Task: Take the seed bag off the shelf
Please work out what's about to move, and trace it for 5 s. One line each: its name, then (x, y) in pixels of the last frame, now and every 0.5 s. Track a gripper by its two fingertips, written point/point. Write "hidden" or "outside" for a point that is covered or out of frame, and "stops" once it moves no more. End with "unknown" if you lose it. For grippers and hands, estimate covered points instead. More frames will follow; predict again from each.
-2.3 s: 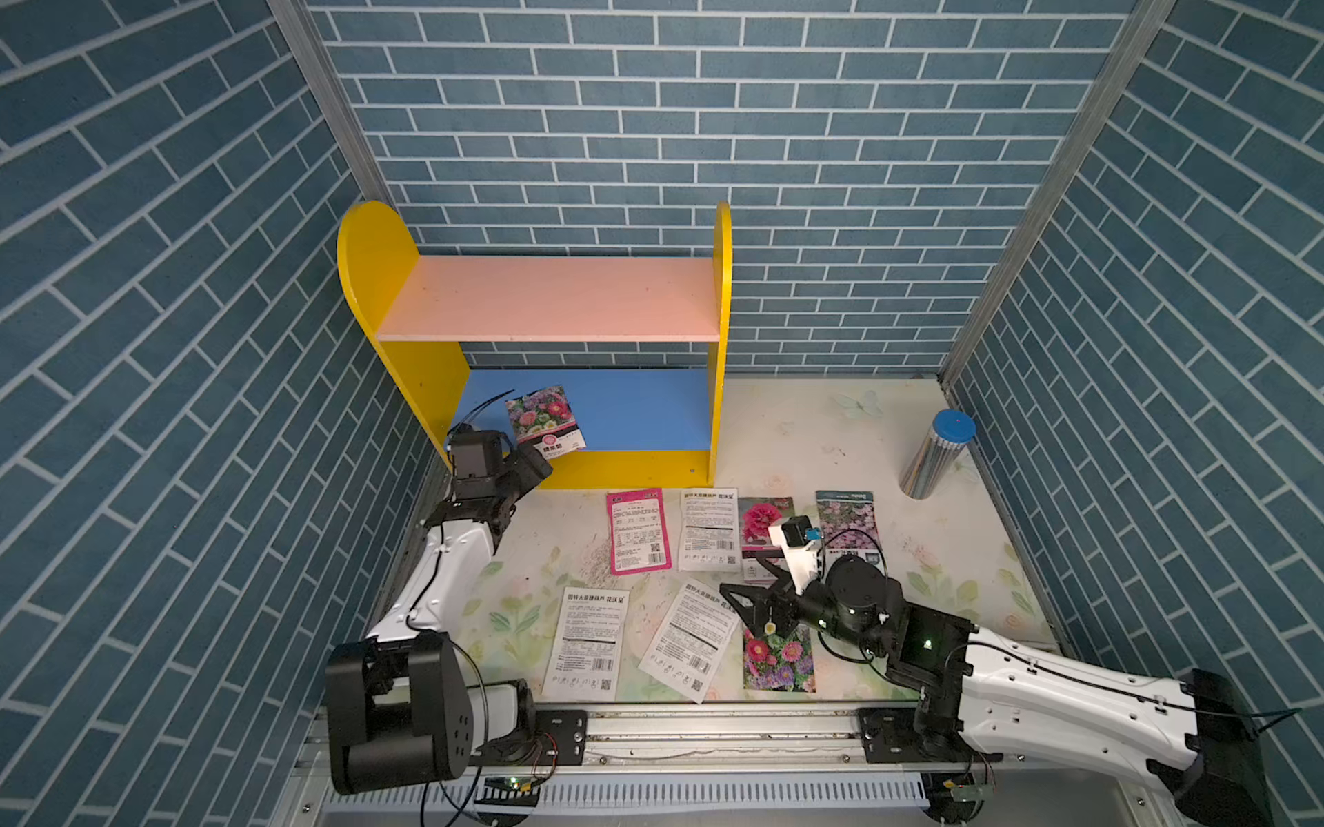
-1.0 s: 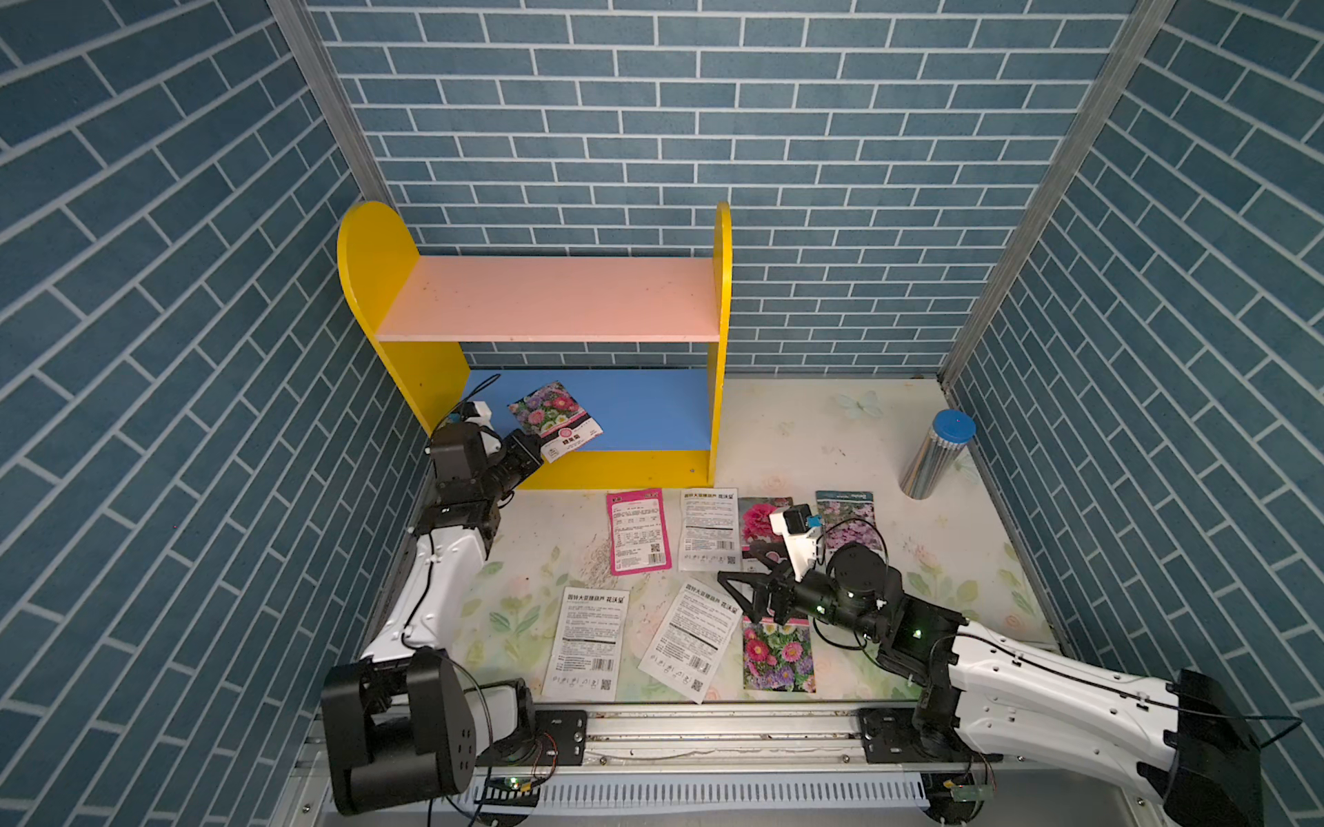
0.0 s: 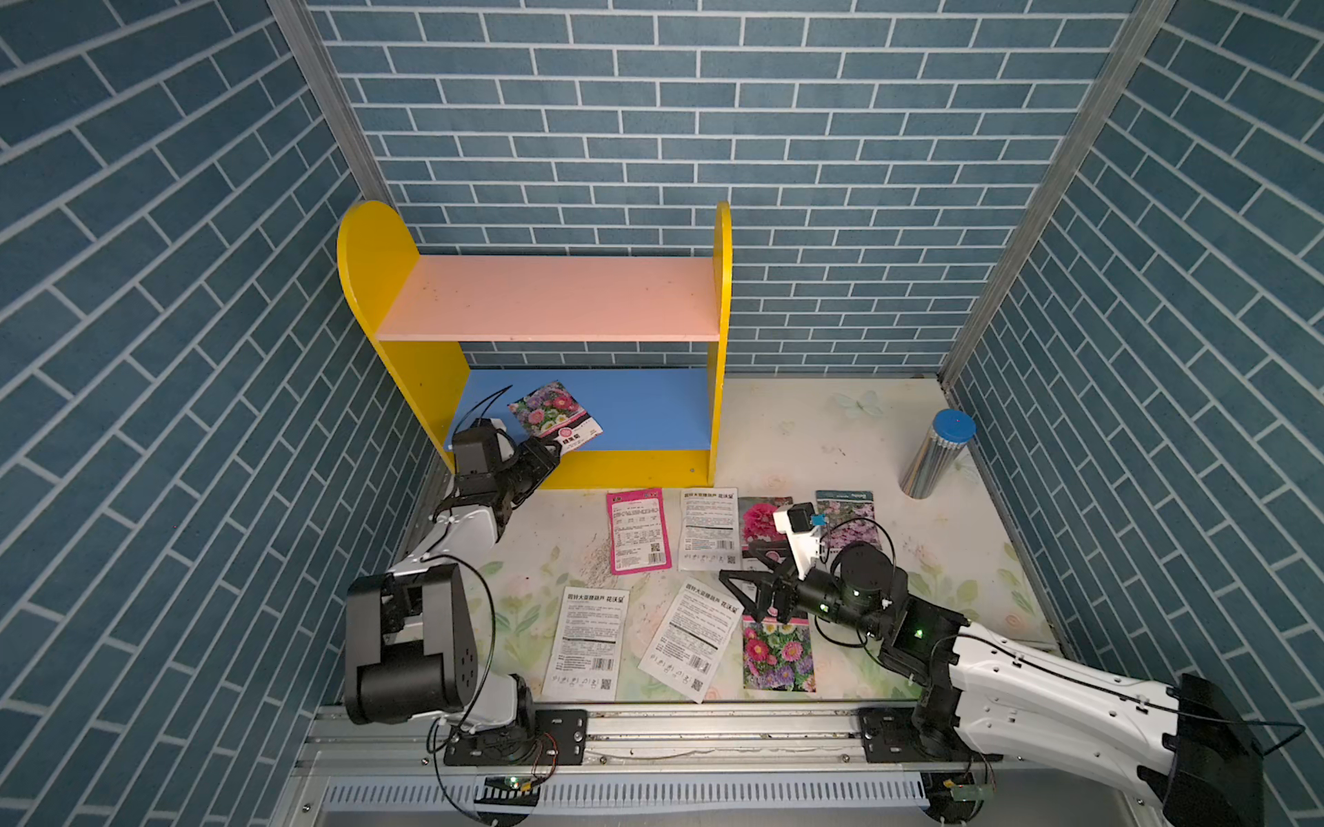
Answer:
flower seed bag: (556, 420) (546, 418) (584, 419) (665, 454) (727, 511) (751, 531) (756, 547) (765, 562) (804, 579) (850, 598) (880, 627)
robot's left gripper: (542, 463)/(558, 444) (550, 451)/(555, 445) (583, 444)/(584, 443) (650, 500)/(651, 501) (693, 563)/(694, 565) (704, 549)/(715, 563) (722, 541)/(728, 551) (735, 552)/(735, 553) (783, 568)/(784, 569) (836, 594)/(838, 594) (869, 619)/(871, 619)
robot's right gripper: (721, 574)/(749, 548) (723, 575)/(751, 551) (740, 564)/(762, 545) (762, 549)/(768, 529) (759, 540)/(758, 516) (765, 531)/(765, 530) (769, 552)/(769, 552) (770, 559)/(777, 545) (823, 566)/(862, 560) (869, 597)/(920, 596) (876, 605)/(929, 604)

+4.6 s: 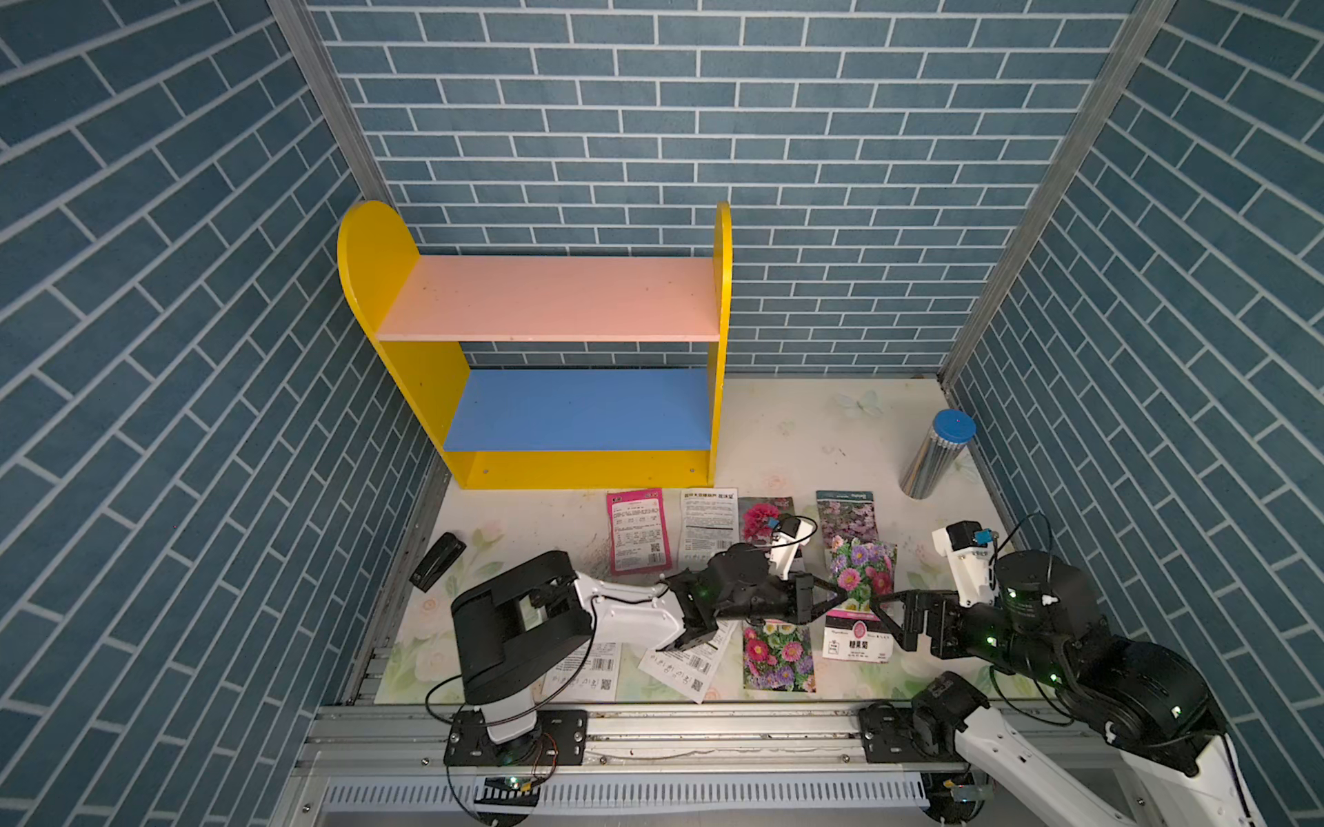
flower seed bag: (861, 602) (883, 631) (876, 628) stops
robot's left gripper: (844, 595)/(846, 595) (868, 623)/(869, 622) (860, 616)/(863, 615) (829, 620)/(849, 617) (787, 568)/(840, 571) (667, 485)/(720, 484) (552, 469)/(611, 461) (515, 481)/(571, 471) (508, 490)/(564, 482) stops
robot's right gripper: (871, 600)/(922, 599) (876, 605)/(930, 605) (879, 606)/(933, 606) (885, 603)/(939, 603) (855, 579)/(895, 560) (806, 538)/(846, 517) (798, 499)/(848, 482) (867, 485)/(924, 482) (863, 497)/(915, 493) (861, 487)/(912, 481) (861, 487)/(912, 481)

